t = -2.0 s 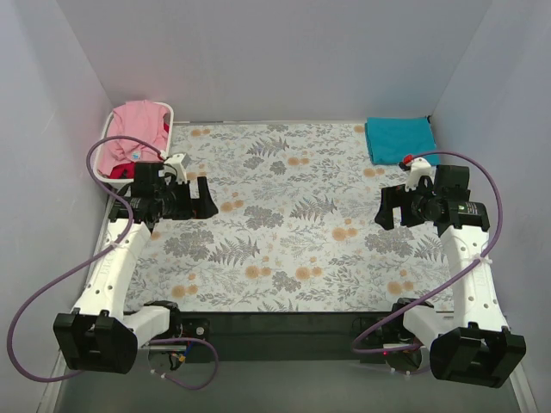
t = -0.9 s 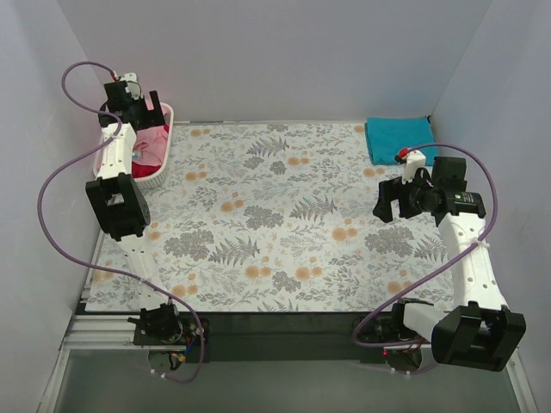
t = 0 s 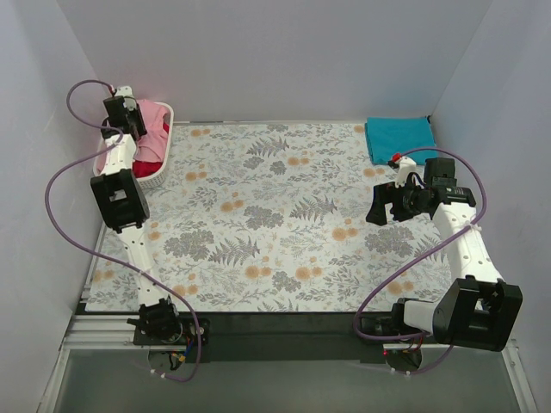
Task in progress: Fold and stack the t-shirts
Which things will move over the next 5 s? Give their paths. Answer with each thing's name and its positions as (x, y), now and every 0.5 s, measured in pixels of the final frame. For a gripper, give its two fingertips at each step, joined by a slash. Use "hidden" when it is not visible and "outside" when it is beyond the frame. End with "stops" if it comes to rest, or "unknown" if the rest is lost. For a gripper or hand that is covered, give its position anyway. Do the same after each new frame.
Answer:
pink t-shirt: (136, 134) (135, 122) (144, 77) (199, 157) (221, 190) (228, 199) (235, 207) (241, 207) (255, 208) (265, 224) (272, 235)
robot's left gripper: (140, 126)/(143, 122) (119, 83)/(120, 83) (119, 21)/(119, 20) (168, 96)/(170, 81) (191, 176)/(201, 159) (194, 241)/(212, 236) (210, 254)/(225, 257) (214, 255)/(214, 255) (216, 196)/(216, 196) (214, 213)/(214, 213) (209, 212)/(216, 209)
robot's right gripper: (367, 217)/(391, 210) (367, 217)/(390, 210) (366, 216)/(389, 209) (366, 216)/(389, 208) (352, 223)/(372, 213) (305, 246)/(316, 229) (298, 246)/(306, 234) (304, 234)/(304, 234) (353, 196)/(353, 196) (382, 213)/(382, 213) (358, 234)/(372, 211)

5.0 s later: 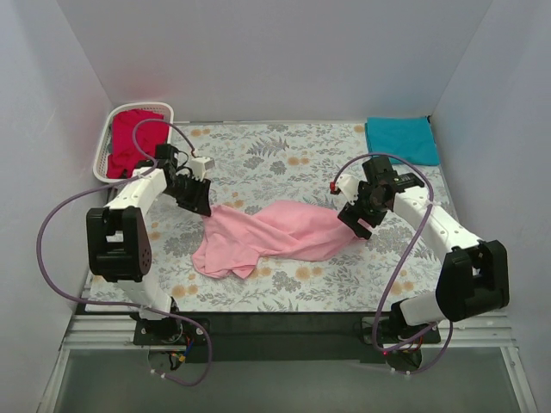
robot's left gripper: (210, 215)/(215, 213) (204, 205)/(212, 200) (209, 219)/(218, 213) (209, 224)/(218, 218) (209, 224)/(218, 219) (209, 224)/(218, 219) (210, 254)/(218, 255) (212, 271)/(214, 272) (211, 282)/(217, 281) (212, 279)/(221, 277) (215, 276)/(221, 275)
robot's right gripper: (358, 234)/(371, 213) (368, 220)/(375, 207) (373, 238)/(374, 221) (373, 229)/(372, 214) (368, 226)/(368, 213) (368, 213)/(368, 213) (375, 207)/(375, 207) (374, 218)/(374, 218) stops

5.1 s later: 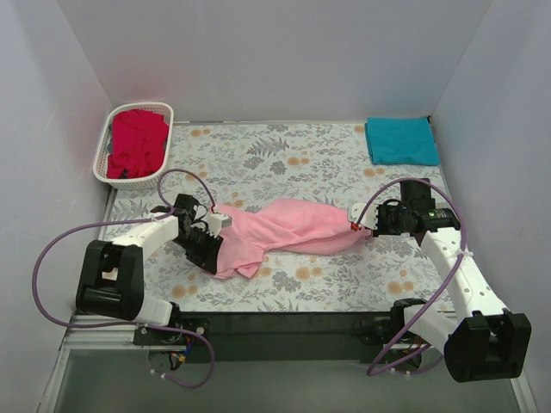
pink t-shirt: (272, 233) (273, 232) (273, 232) (273, 232) (273, 232) (273, 232) (273, 232) (275, 231) (269, 213) (281, 161) (304, 173)
robot's left gripper: (217, 274)/(220, 273) (220, 256)/(220, 256) (217, 252)/(217, 252) (218, 258)/(222, 257) (221, 258)/(222, 258) (222, 260)/(222, 260) (221, 260)/(221, 260) (219, 215)/(219, 215) (206, 174)/(206, 174) (175, 103)/(175, 103) (106, 116)/(106, 116)
robot's right gripper: (376, 219)/(376, 219) (376, 219)/(376, 219) (377, 217)/(377, 217) (377, 217)/(377, 217) (377, 217)/(377, 217) (377, 217)/(377, 217) (377, 217)/(377, 217) (379, 208)/(379, 208) (385, 177)/(385, 177) (419, 109)/(419, 109) (514, 90)/(514, 90)

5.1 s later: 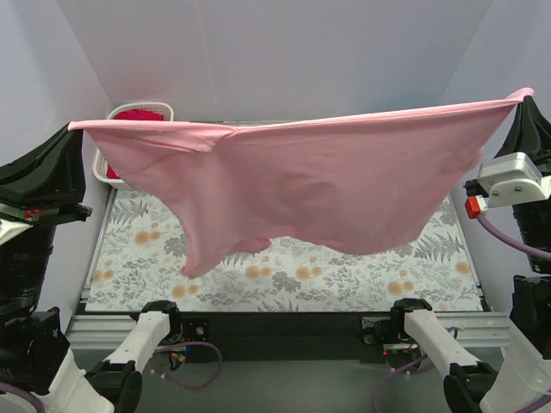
pink t-shirt: (308, 178) (291, 234) (281, 264) (281, 251) (281, 247) (283, 251) (283, 257) stops
robot's left gripper: (88, 119)/(88, 119) (171, 154)/(171, 154) (203, 174)/(203, 174) (206, 162)/(206, 162) (204, 167)/(204, 167) (208, 202)/(208, 202) (207, 224)/(207, 224) (208, 239)/(208, 239) (213, 245)/(213, 245) (214, 248)/(223, 243) (210, 209)/(216, 205)
robot's right gripper: (526, 89)/(526, 89) (411, 130)/(411, 130) (361, 171)/(361, 171) (354, 156)/(354, 156) (360, 156)/(360, 156) (365, 167)/(365, 167) (368, 175)/(368, 175) (370, 188)/(370, 188) (371, 191)/(371, 191) (372, 196)/(372, 190) (382, 187)/(383, 177)

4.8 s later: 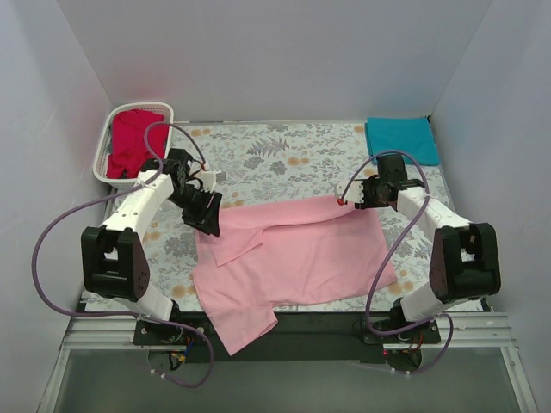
pink t-shirt: (284, 260) (285, 259) (285, 258) (283, 252) (282, 243) (282, 237) stops
robot's left gripper: (215, 237)/(224, 233) (210, 208)/(217, 203) (209, 217)/(215, 212) (206, 221)/(213, 214) (208, 200)/(214, 191) (209, 208)/(216, 203) (220, 237)/(226, 235) (219, 241)/(225, 240) stops
robot's right gripper: (374, 198)/(374, 187) (376, 178)/(378, 168) (357, 205)/(359, 200) (354, 211)/(356, 207) (352, 194)/(355, 191) (344, 182)/(348, 178) (335, 193)/(339, 190) stops

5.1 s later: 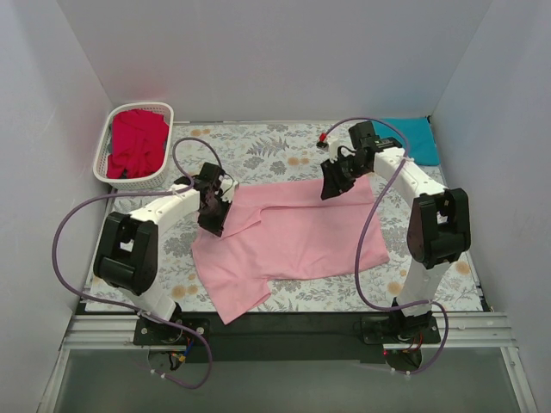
robot's left gripper: (224, 235)/(225, 235) (217, 234)/(224, 227) (220, 239)/(226, 231) (220, 240)/(226, 231) (214, 233)/(218, 226) (214, 231)/(217, 225) (217, 227)/(220, 221) (219, 224)/(219, 224) (220, 229)/(220, 229) (220, 231)/(220, 231) (220, 233)/(220, 233)
robot's right gripper: (321, 197)/(324, 194) (265, 219)/(271, 216) (259, 229)/(266, 227) (254, 224)/(261, 222) (254, 225)/(261, 223) (255, 227)/(262, 225) (255, 227)/(262, 225) (255, 227)/(262, 225) stops

